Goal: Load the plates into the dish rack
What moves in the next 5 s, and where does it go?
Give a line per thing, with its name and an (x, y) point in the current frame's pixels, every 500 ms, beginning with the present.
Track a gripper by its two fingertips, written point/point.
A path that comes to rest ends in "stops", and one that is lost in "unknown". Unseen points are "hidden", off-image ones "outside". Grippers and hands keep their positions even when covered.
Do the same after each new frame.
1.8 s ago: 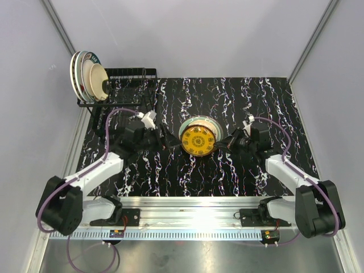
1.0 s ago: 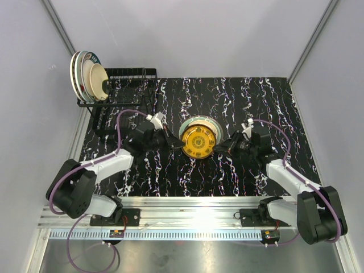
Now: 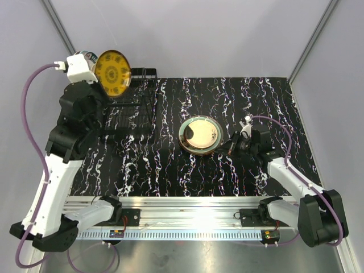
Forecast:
yellow patterned plate: (113, 73) (105, 71) hidden hidden hidden hidden hidden hidden hidden hidden hidden
robot's left gripper: (100, 83)/(100, 83) (91, 80)/(91, 80) (93, 79)/(93, 79) (97, 80)/(97, 80) (97, 81)/(97, 81) (97, 83)/(97, 83) (86, 75)/(86, 75) (89, 75)/(89, 75) (95, 80)/(95, 80) (98, 84)/(98, 84) (97, 84)/(97, 84)

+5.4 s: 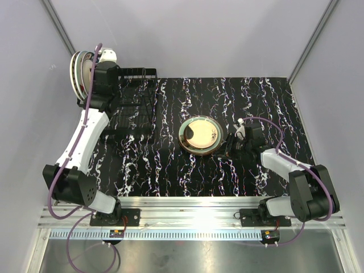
robot's left gripper: (94, 83)/(94, 83) (96, 85)/(96, 85) (97, 85)/(97, 85) (97, 84)/(97, 84) (97, 84)/(97, 84) (94, 85)/(97, 85) (91, 87)/(98, 87) (88, 82)/(100, 82) (82, 83)/(108, 80) (103, 119)/(125, 116) (106, 119)/(128, 117)
robot's right gripper: (213, 154)/(215, 155) (213, 154)/(215, 155) (213, 154)/(215, 155) (213, 154)/(215, 156) (213, 155)/(215, 156) (213, 155)/(215, 156) (213, 155)/(215, 156) (213, 154)/(215, 155) (213, 152)/(217, 154) (215, 138)/(220, 141) (217, 135)/(222, 138)

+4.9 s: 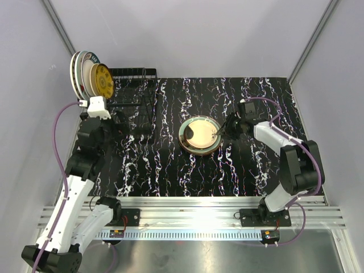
robot's left gripper: (104, 119)/(126, 117) (106, 119)/(128, 118) (105, 119)/(127, 117) (105, 119)/(127, 118) (105, 119)/(127, 117) (105, 119)/(127, 117) (105, 119)/(127, 117) (105, 119)/(127, 117) (105, 119)/(127, 118) (105, 119)/(127, 118) (119, 119)/(140, 120)

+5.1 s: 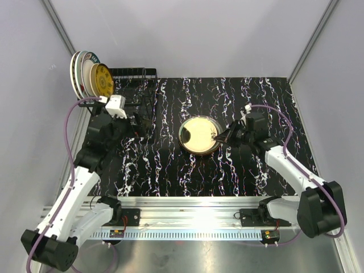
cream plate with dark patch: (199, 135) (194, 138) (185, 144) (182, 144) (169, 134) (139, 95) (111, 73) (109, 72) hidden hidden hidden
robot's left gripper: (132, 119)/(150, 121) (161, 129)/(171, 132) (170, 135)/(172, 135) (171, 137)/(171, 137) (155, 129)/(155, 129) (119, 88)/(119, 88) (93, 74)/(93, 74) (89, 69)/(89, 69) (95, 69)/(95, 69) (97, 71)/(97, 71) (98, 70)/(98, 70)
robot's right gripper: (215, 139)/(215, 139) (212, 141)/(212, 141) (204, 144)/(204, 144) (202, 143)/(204, 143) (204, 143)/(208, 144) (209, 149)/(210, 150) (213, 150)/(213, 150) (213, 153)/(213, 153) stops

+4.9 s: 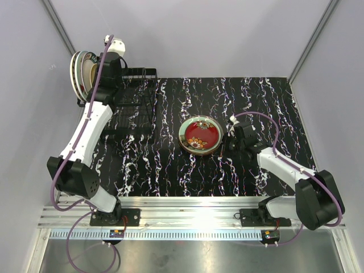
robot's left gripper: (98, 70)/(98, 70) (101, 75)/(101, 75) (101, 75)/(101, 75) (97, 75)/(103, 76) (90, 71)/(104, 73) (73, 76)/(101, 73) (97, 110)/(120, 108) (96, 112)/(119, 109) (97, 111)/(120, 108) stops
robot's right gripper: (214, 154)/(214, 154) (215, 154)/(215, 154) (215, 154)/(215, 154) (215, 154)/(215, 154) (215, 154)/(215, 154) (217, 147)/(220, 148) (216, 139)/(220, 141) (215, 138)/(219, 140) (213, 136)/(218, 138) (212, 135)/(215, 137) (212, 135)/(213, 135)

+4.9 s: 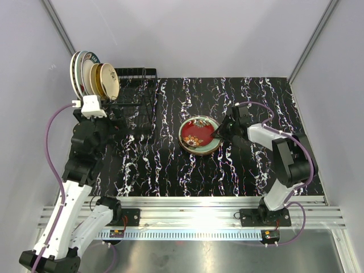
red floral plate: (197, 133) (200, 134) (202, 135) (195, 140) (187, 142) (179, 138) (146, 99) (119, 73) (114, 71) hidden hidden
robot's left gripper: (99, 112)/(122, 109) (103, 111)/(125, 110) (133, 115)/(151, 116) (165, 130)/(176, 132) (179, 134)/(179, 134) (174, 135)/(174, 135) (137, 89)/(137, 89) (104, 71)/(104, 71) (97, 69)/(97, 69) (107, 73)/(107, 73) (111, 75)/(111, 75)
robot's right gripper: (212, 136)/(213, 136) (215, 137)/(215, 138) (217, 138)/(217, 138) (213, 139)/(213, 139) (207, 143)/(207, 144) (206, 141)/(210, 143) (211, 144)/(213, 144) (214, 149)/(215, 149) (213, 153)/(214, 153) stops

